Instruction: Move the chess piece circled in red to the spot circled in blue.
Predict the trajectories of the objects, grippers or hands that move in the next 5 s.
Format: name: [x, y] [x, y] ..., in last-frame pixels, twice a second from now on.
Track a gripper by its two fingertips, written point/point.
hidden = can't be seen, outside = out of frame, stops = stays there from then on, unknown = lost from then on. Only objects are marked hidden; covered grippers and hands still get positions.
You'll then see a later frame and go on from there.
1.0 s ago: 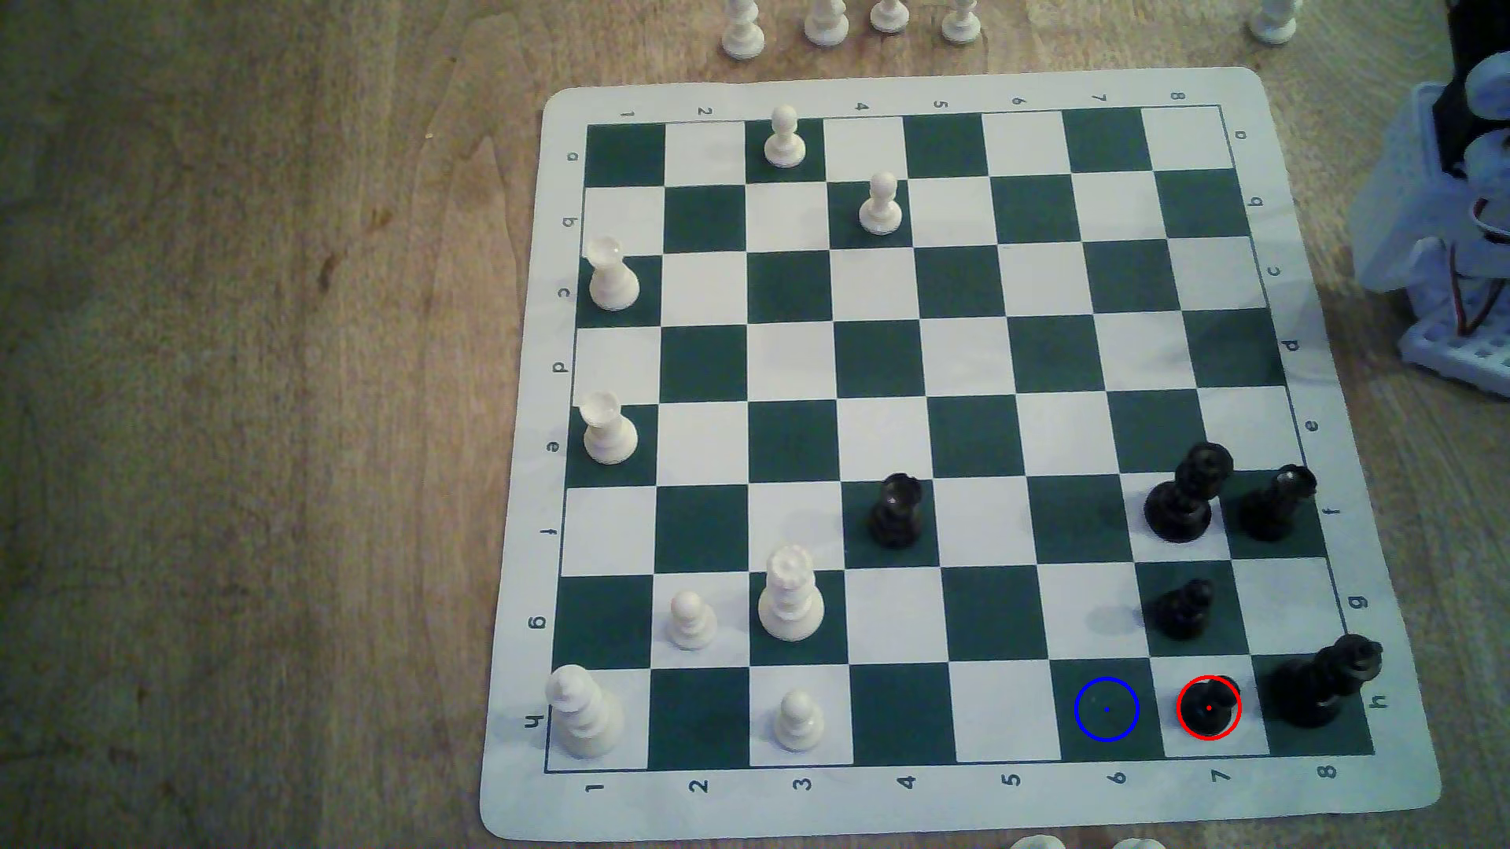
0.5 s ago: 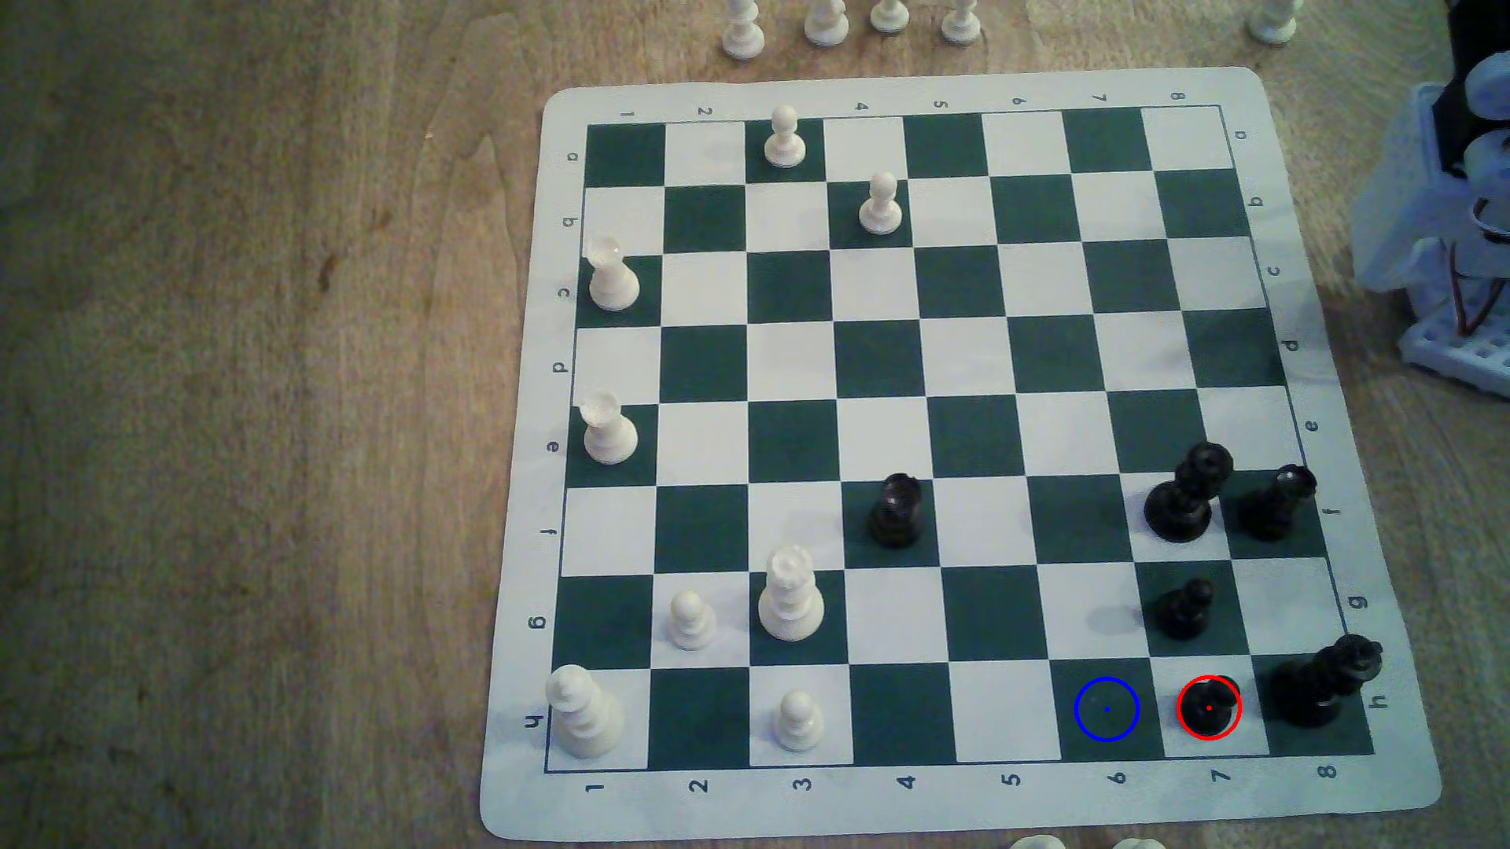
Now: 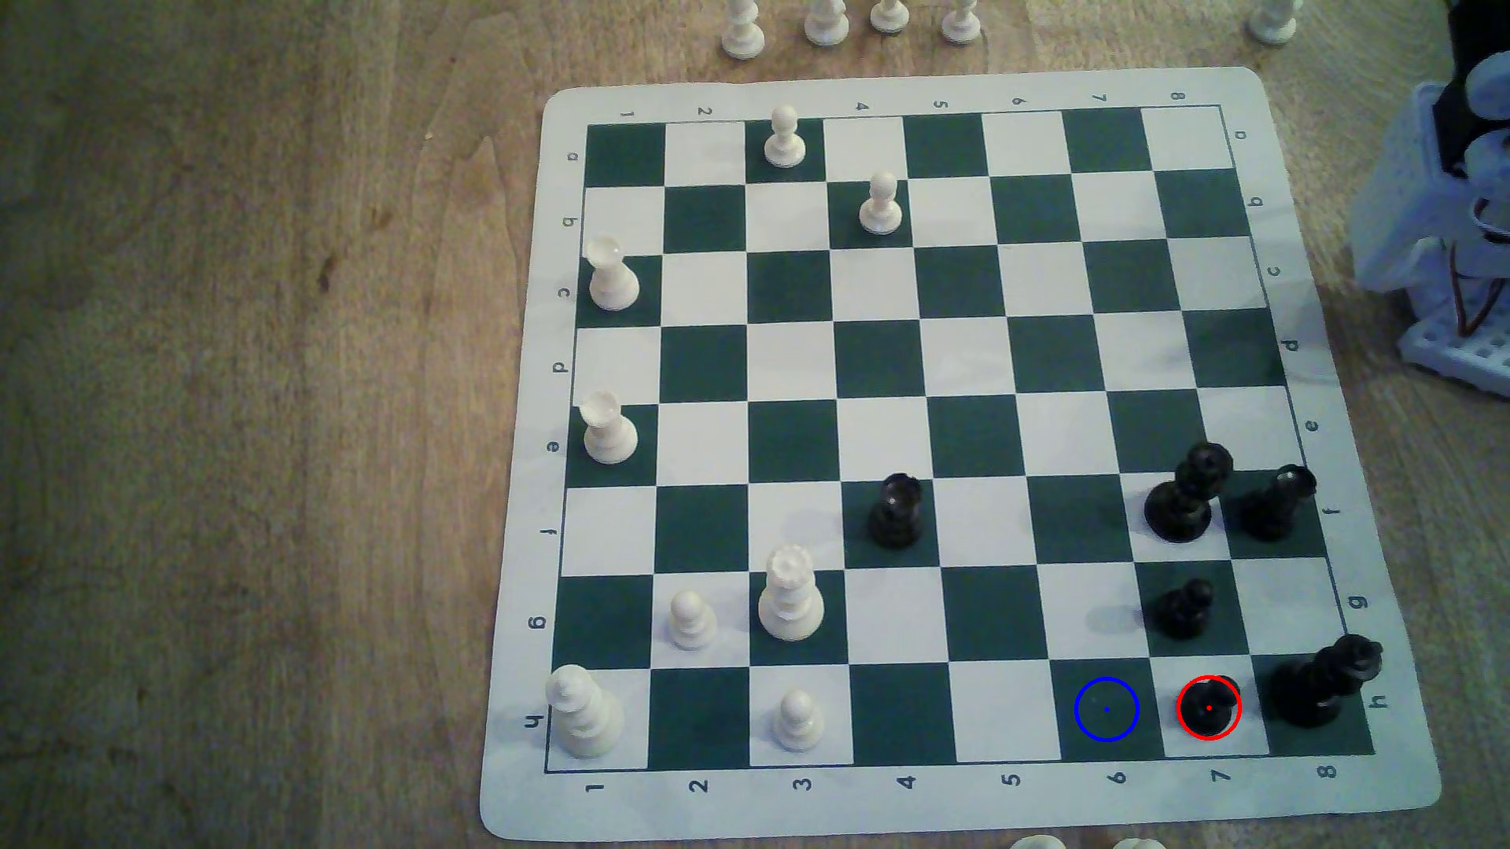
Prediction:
black pawn: [1210, 705] [1210, 705] [1210, 705] [1210, 705] [1210, 705] [1210, 705] [1210, 705] [1206, 702] [1199, 698] [1192, 693] [1172, 692]
gripper: outside outside [1184, 457]/[1190, 462] [1223, 557]/[1262, 577] [1195, 640]/[1233, 661] [1203, 670]/[1238, 688] [1180, 655]/[1215, 674] [1198, 657]/[1231, 675] [1199, 656]/[1216, 665] [1200, 656]/[1216, 664] [1150, 655]/[1166, 666]

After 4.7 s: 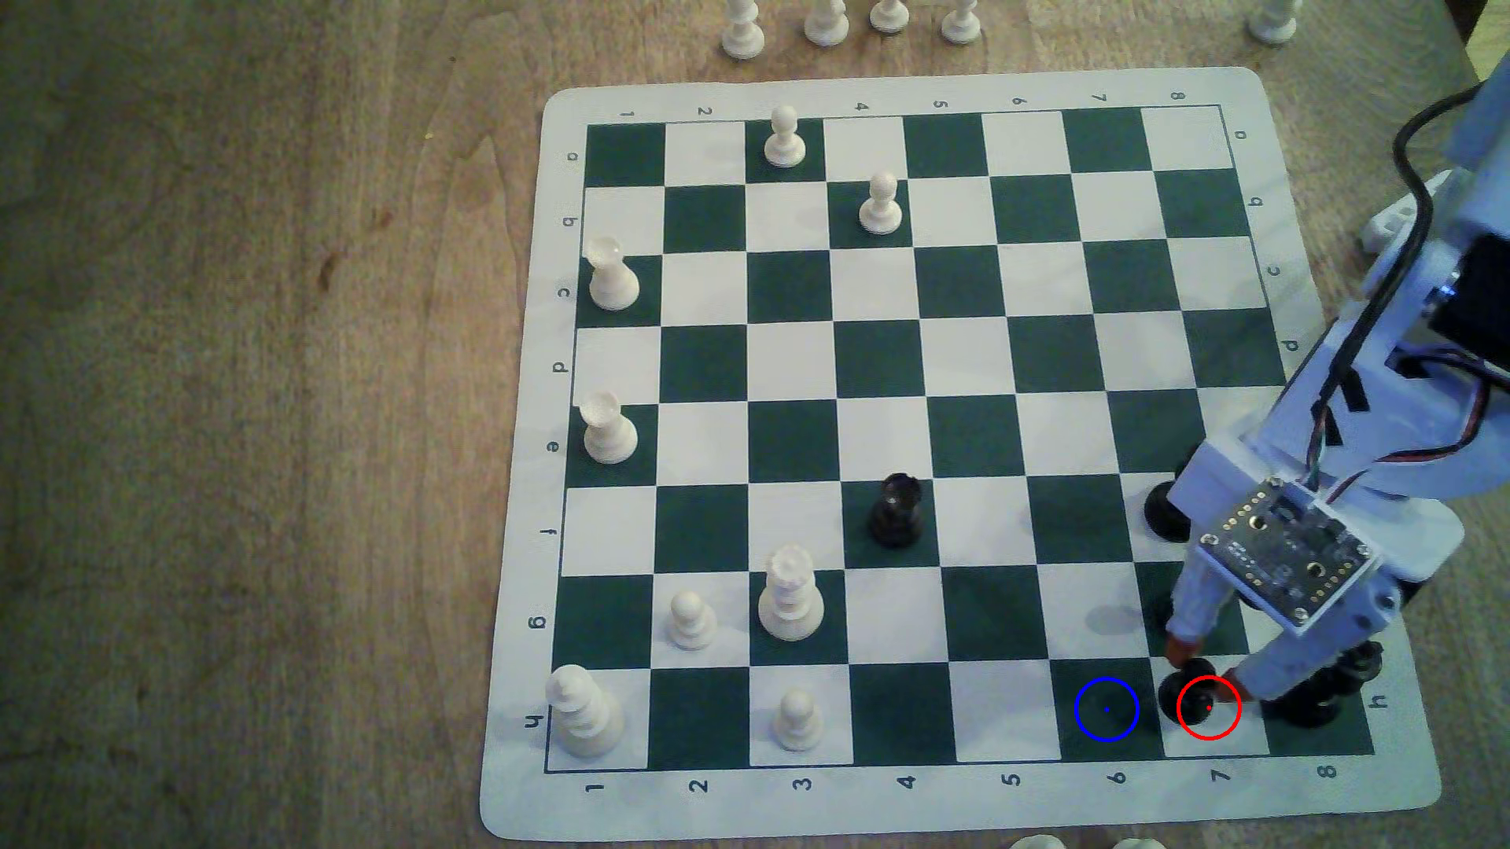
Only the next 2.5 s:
black pawn: [1189, 691] [1160, 693] [1132, 694] [1109, 697] stops
gripper: [1187, 651]/[1203, 660] [1114, 641]/[1130, 652] [1115, 645]/[1130, 655] [1116, 652]/[1131, 662] [1121, 661]/[1137, 671] [1125, 638]/[1174, 671]

